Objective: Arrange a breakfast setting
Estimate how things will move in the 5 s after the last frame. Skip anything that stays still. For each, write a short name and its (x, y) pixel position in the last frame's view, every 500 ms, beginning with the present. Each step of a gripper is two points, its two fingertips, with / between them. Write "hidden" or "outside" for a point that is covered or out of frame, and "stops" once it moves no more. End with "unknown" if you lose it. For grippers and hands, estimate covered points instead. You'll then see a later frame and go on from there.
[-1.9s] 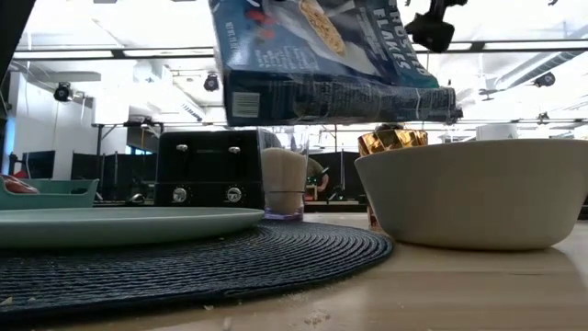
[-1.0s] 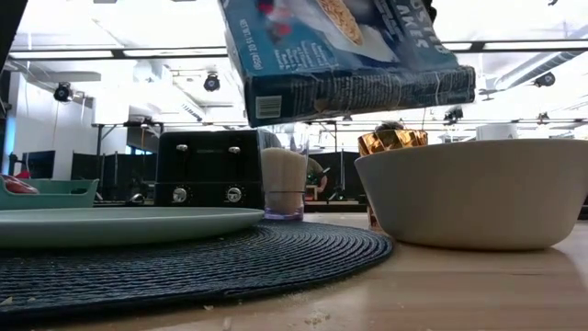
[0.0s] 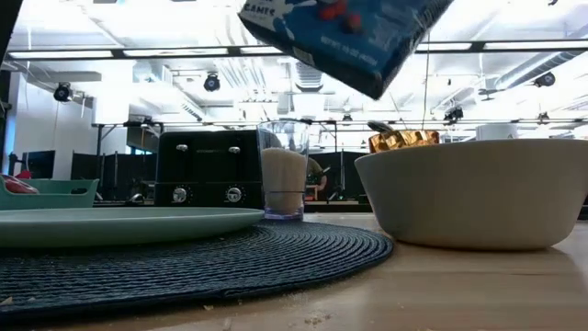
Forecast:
blue Frosted Flakes cereal box: (358, 11) (371, 59) (381, 104) (377, 141) (378, 150) stops
gold foil bag: (404, 178) (381, 183) (360, 188) (349, 193) stops
robot's right gripper: outside outside (356, 49)/(356, 49) (354, 96)/(354, 96) (357, 107)/(359, 108) (360, 92)/(364, 94) (354, 41)/(357, 49) (339, 21)/(339, 36) (323, 51)/(317, 70) (337, 122)/(331, 135) (330, 156)/(325, 164)

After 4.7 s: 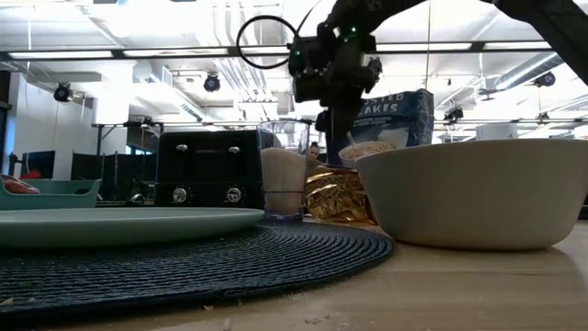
gold foil bag: (347, 194) (353, 194) (359, 193) (360, 189) (355, 178) (350, 167) (366, 165) (413, 175) hidden hidden hidden
robot's right gripper: (333, 145)/(328, 154) (331, 162)/(325, 171) (342, 170)/(335, 181) (341, 170)/(339, 173) (325, 156)/(325, 157) (316, 152)/(316, 153) (349, 119)/(349, 119) (391, 139)/(391, 139) (392, 157)/(393, 157) (390, 135)/(398, 141) (370, 83)/(381, 94)

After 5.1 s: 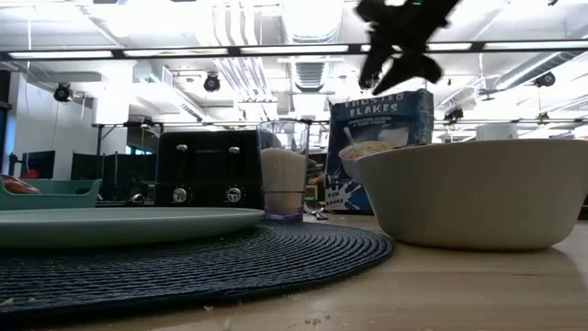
metal spoon: (314, 210) (314, 210) (314, 210) (314, 210) (314, 210) (314, 210) (317, 211) (314, 200) (327, 131) (385, 86) (395, 115)
robot's right gripper: (359, 81)/(370, 91) (314, 115)/(329, 122) (304, 163)/(319, 166) (318, 180)/(333, 180) (314, 200)/(330, 201) (308, 213)/(323, 215) (319, 218)/(322, 218) (312, 202)/(313, 202) (323, 133)/(324, 133) (376, 85)/(376, 85) (402, 117)/(402, 117)

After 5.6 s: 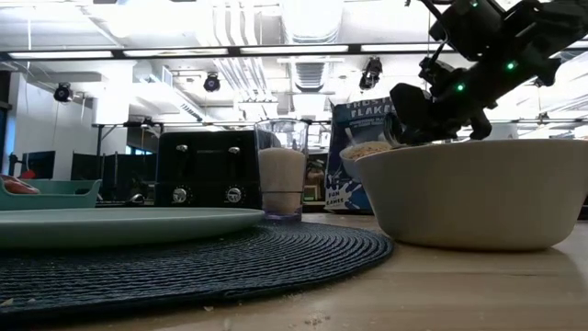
bagel half with cream cheese: hidden hidden hidden hidden hidden hidden hidden (237, 143) (227, 108) (186, 51) (137, 116)
robot's left gripper: outside outside outside (227, 109)/(238, 105) (237, 122)/(252, 119) (235, 138)/(249, 136) (240, 142)/(251, 140) (244, 143)/(245, 143) (233, 90)/(233, 90) (192, 3)/(192, 3) (145, 94)/(145, 94)
robot's right gripper: (399, 139)/(403, 140) (387, 116)/(395, 120) (382, 37)/(388, 41) (377, 21)/(381, 25) (372, 31)/(377, 35) (372, 31)/(378, 35) (373, 31)/(378, 35) (372, 31)/(378, 35) (373, 31)/(379, 35) (374, 33)/(379, 36) (370, 49)/(375, 50)

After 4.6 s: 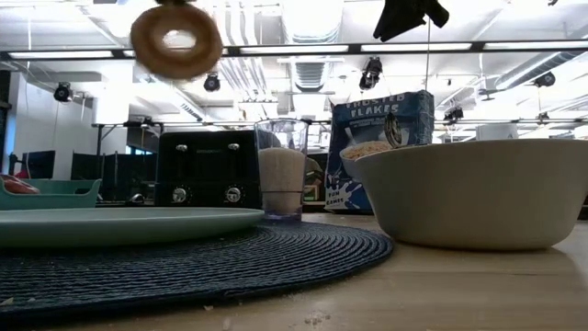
bagel half with cream cheese: (176, 40) (128, 135) (131, 173) (133, 209) stops
red apple: (15, 192) (15, 192) (15, 192) (15, 192) (15, 192) (15, 192) (15, 192) (14, 193) (13, 193) (17, 186) (62, 144)
robot's left gripper: (183, 7)/(183, 7) (146, 100)/(146, 100) (149, 127)/(149, 126) (123, 106)/(127, 100) (10, 157)/(24, 153) (32, 164)/(47, 168) (29, 176)/(40, 187) (21, 178)/(35, 190) (5, 193)/(17, 207) (32, 189)/(44, 197) (53, 148)/(64, 154)
robot's right gripper: (374, 35)/(380, 38) (369, 50)/(374, 51) (369, 50)/(374, 51) (369, 50)/(375, 52) (369, 50)/(375, 51) (367, 48)/(373, 50) stops

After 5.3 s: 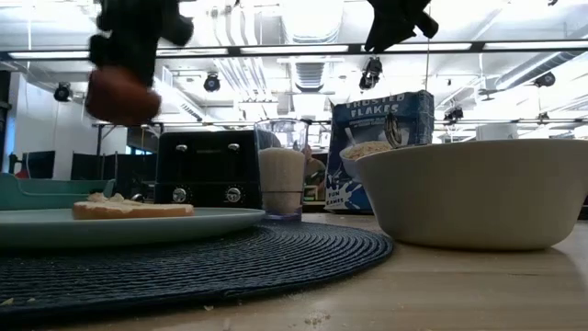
red apple: (122, 96) (35, 128) (68, 156) (102, 185) (95, 187) stops
robot's left gripper: (135, 102)/(142, 92) (71, 124)/(47, 109) (70, 151)/(41, 136) (73, 140)/(45, 122) (133, 87)/(125, 70) (189, 65)/(194, 57) (199, 59)/(205, 53) stops
robot's right gripper: (365, 47)/(372, 50) (366, 47)/(371, 50) (366, 48)/(372, 50) (365, 48)/(371, 50) (359, 42)/(365, 47) (391, 55)/(400, 62) (399, 84)/(399, 89) (387, 108)/(385, 112) (383, 122)/(382, 124) (384, 116)/(384, 116) (383, 102)/(383, 102)

